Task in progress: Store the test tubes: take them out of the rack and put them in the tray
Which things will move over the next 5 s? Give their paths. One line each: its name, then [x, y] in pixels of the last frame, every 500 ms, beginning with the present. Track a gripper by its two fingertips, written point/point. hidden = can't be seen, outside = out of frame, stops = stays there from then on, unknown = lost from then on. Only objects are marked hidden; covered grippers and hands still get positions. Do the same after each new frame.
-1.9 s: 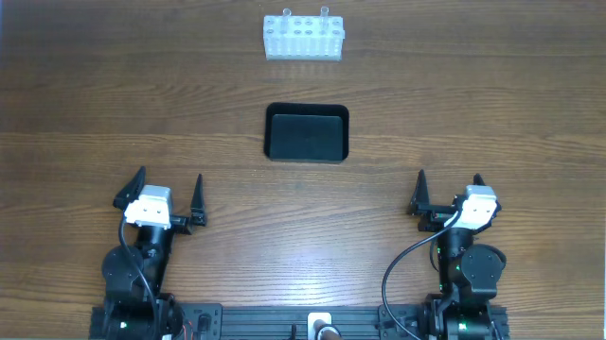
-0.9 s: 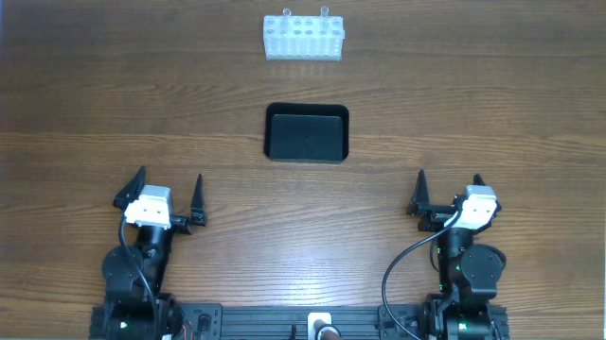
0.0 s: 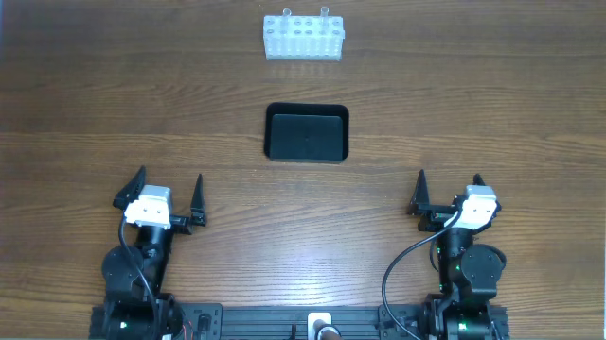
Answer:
left gripper: [143, 166]/[200, 174] [143, 166]/[200, 174] [143, 166]/[200, 174] [143, 161]/[200, 169] [144, 147]/[202, 158] [145, 133]/[204, 147] [169, 39]/[227, 55] [205, 23]/[264, 34] [241, 8]/[300, 12] [257, 8]/[311, 9] [262, 17]/[305, 19]

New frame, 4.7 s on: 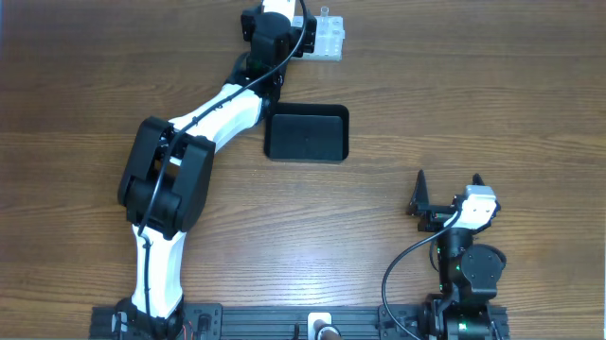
left gripper: [258, 11]/[309, 13] [264, 21]/[303, 23] [268, 22]/[299, 23] [272, 23]/[295, 24] [276, 24]/[291, 24] [279, 25]/[288, 25] [279, 24]/[288, 24] [279, 24]/[288, 24] [279, 23]/[288, 23] [279, 22]/[288, 22] [277, 17]/[286, 17]

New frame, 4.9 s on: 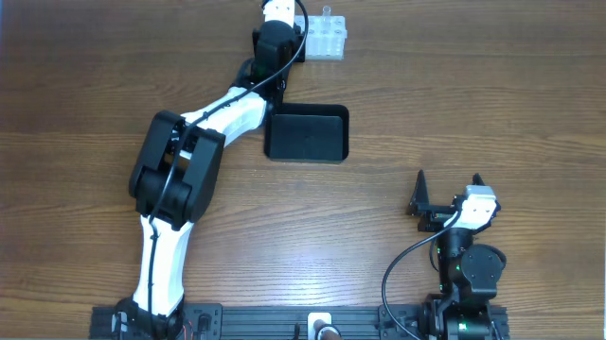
clear test tube: hidden hidden hidden hidden [288, 114] [280, 119] [281, 121] [281, 124] [281, 127] [280, 130] [283, 133]
left gripper: [279, 21]/[288, 21] [269, 8]/[278, 8] [264, 26]/[273, 27] [275, 70]/[284, 71] [283, 107]/[292, 108] [278, 111]/[287, 112] [279, 112]/[287, 113] [279, 115]/[288, 116] [279, 117]/[287, 118] [279, 120]/[287, 121] [276, 121]/[290, 123]

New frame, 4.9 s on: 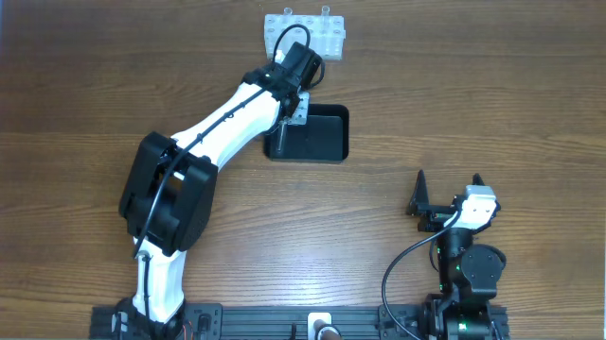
left gripper: [276, 121]/[290, 123] [274, 119]/[291, 122] [275, 77]/[300, 81] [272, 35]/[300, 38] [269, 19]/[299, 21] [271, 14]/[301, 16] [277, 15]/[297, 16] [282, 16]/[293, 17] [283, 16]/[292, 17] [283, 15]/[292, 16] [279, 10]/[288, 11]

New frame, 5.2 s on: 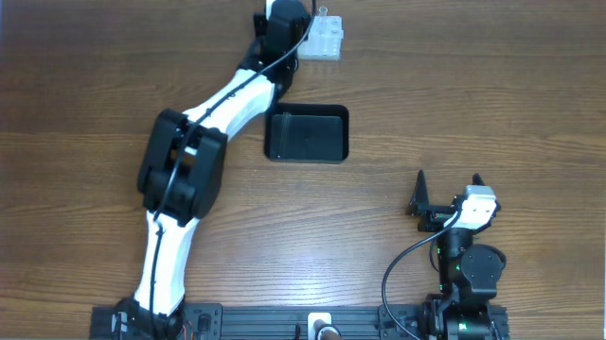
clear test tube: hidden hidden [273, 79] [282, 99] [284, 113] [280, 121] [281, 126] [282, 130] [283, 133] [293, 137] [307, 147]
left gripper: [276, 7]/[285, 8] [264, 21]/[272, 22] [268, 70]/[276, 71] [277, 89]/[286, 90] [281, 101]/[289, 103] [279, 109]/[288, 111] [278, 112]/[287, 114] [278, 116]/[286, 117] [277, 117]/[286, 118] [274, 117]/[289, 120] [265, 85]/[287, 89]

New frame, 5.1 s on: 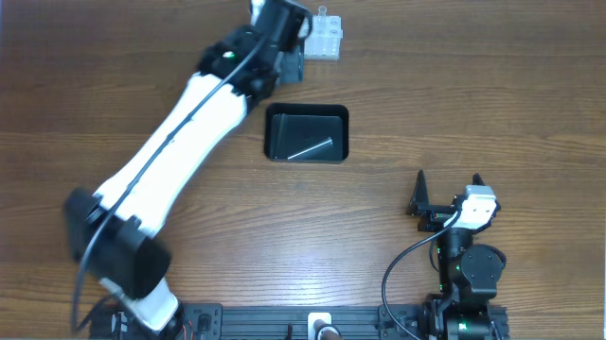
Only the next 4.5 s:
left gripper: [263, 77]/[287, 81] [113, 13]/[177, 14] [91, 68]/[162, 70] [105, 141]/[173, 146] [128, 157]/[188, 163] [139, 165]/[196, 172] stops

